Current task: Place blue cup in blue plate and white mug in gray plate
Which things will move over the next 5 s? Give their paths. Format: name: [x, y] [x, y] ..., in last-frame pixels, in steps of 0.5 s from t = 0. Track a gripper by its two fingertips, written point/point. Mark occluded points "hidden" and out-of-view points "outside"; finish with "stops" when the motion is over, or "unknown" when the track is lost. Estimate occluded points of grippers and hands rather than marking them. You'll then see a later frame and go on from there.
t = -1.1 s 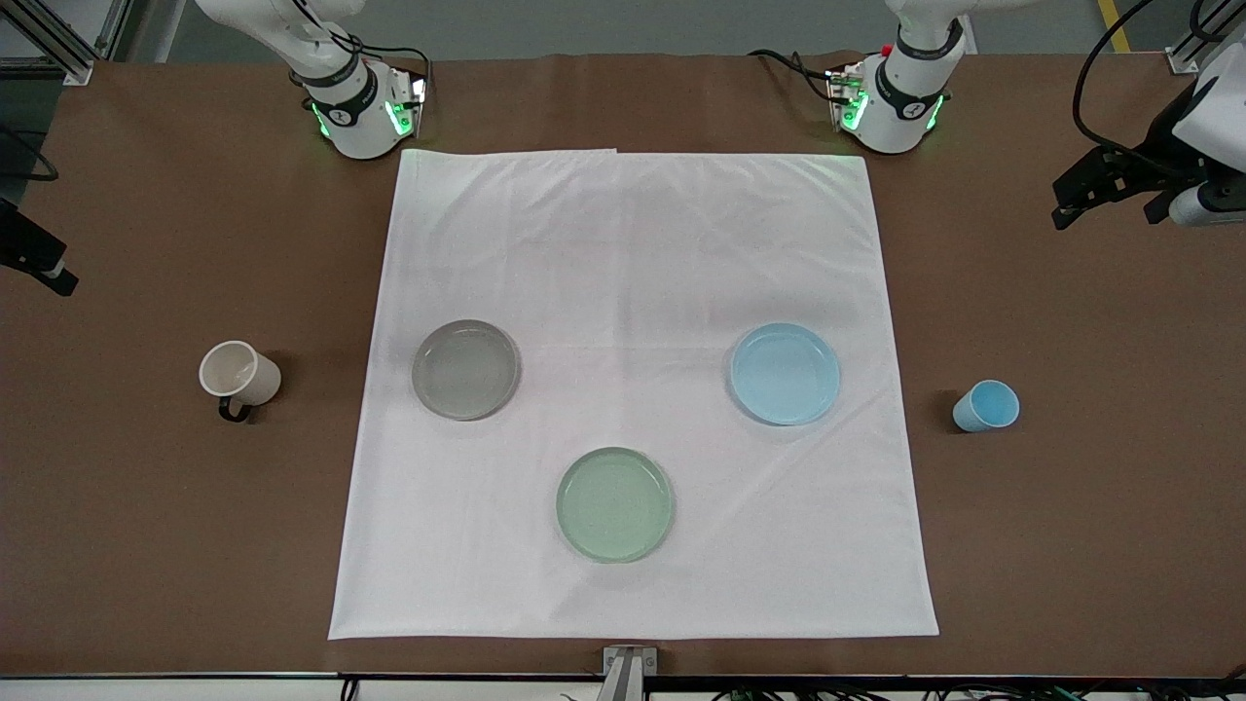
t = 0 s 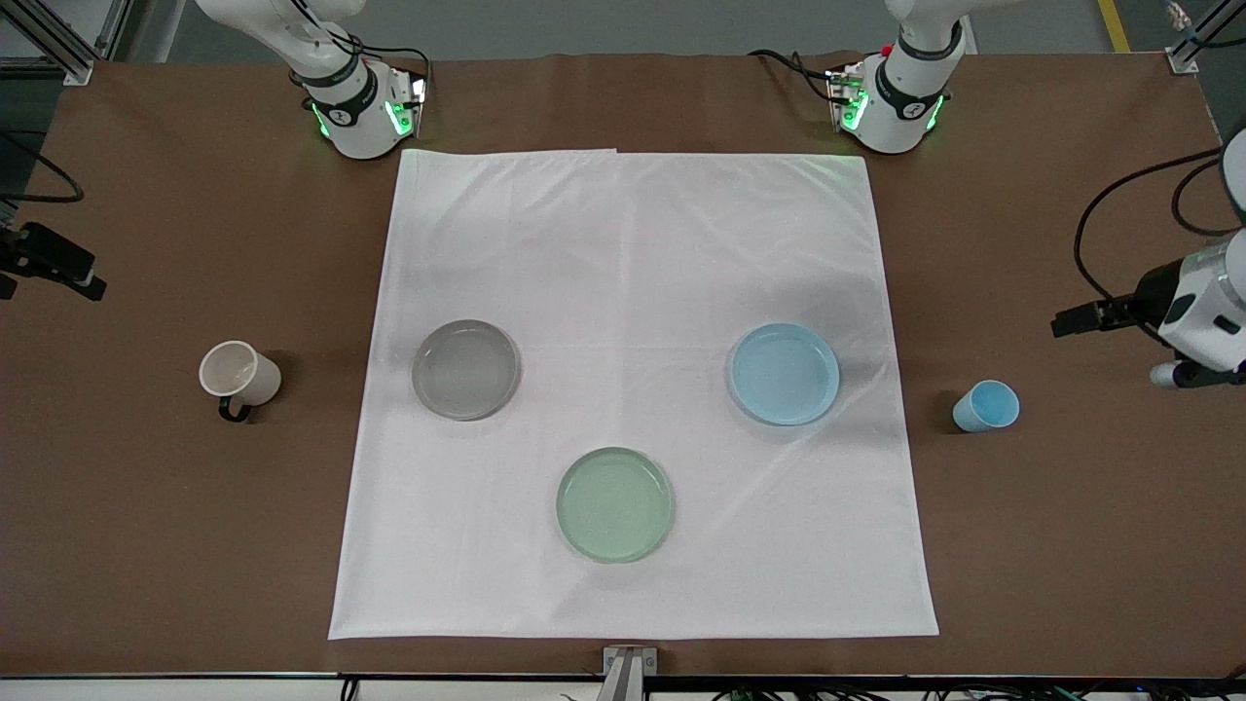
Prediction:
blue cup: [985, 407] [985, 407] [984, 407] [914, 389] [845, 371] [793, 359] stops
white mug with black handle: [239, 378] [239, 378] [239, 378] [239, 378] [239, 378] [239, 378] [239, 378] [239, 378] [313, 362] [388, 345] [438, 354]
robot's left gripper: [1058, 330]/[1123, 320] [1017, 399]/[1066, 387] [1006, 402]/[1023, 398] [992, 402]/[994, 401] [884, 373]/[886, 372] [810, 354]/[812, 353] [797, 374]/[823, 362] [899, 397]/[955, 367] [1053, 318]/[1135, 300] [1116, 254]/[1204, 248] [1119, 236]/[1210, 230]
robot's right gripper: [16, 292]/[99, 293] [80, 348]/[153, 351] [157, 415]/[216, 417] [185, 419]/[240, 419] [196, 410]/[244, 410] [215, 412]/[239, 411] [223, 413]/[237, 412] [224, 413]/[235, 412] [235, 398]/[247, 397] [377, 389]/[389, 389] [436, 397]/[448, 397]

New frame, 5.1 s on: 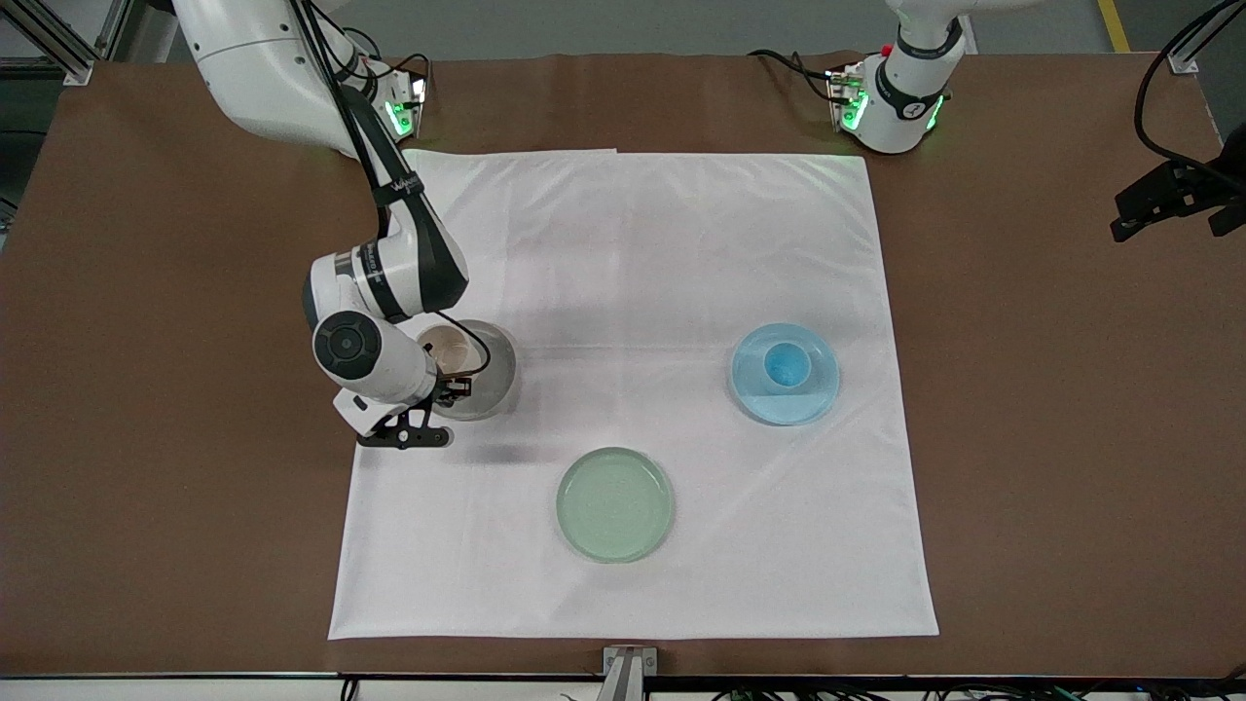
robot's left gripper: [1119, 234]/[1210, 229] [1110, 228]/[1202, 225] [1067, 229]/[1156, 230] [1062, 228]/[1150, 228] [1068, 218]/[1157, 218] [1060, 219]/[1147, 220] stops
robot's right gripper: [438, 397]/[449, 397] [445, 399]/[456, 399] [445, 403]/[456, 403] [424, 392]/[465, 392] [273, 311]/[336, 315] [156, 293]/[217, 295] [72, 308]/[146, 307] [58, 307]/[136, 309] [18, 303]/[102, 307] stops

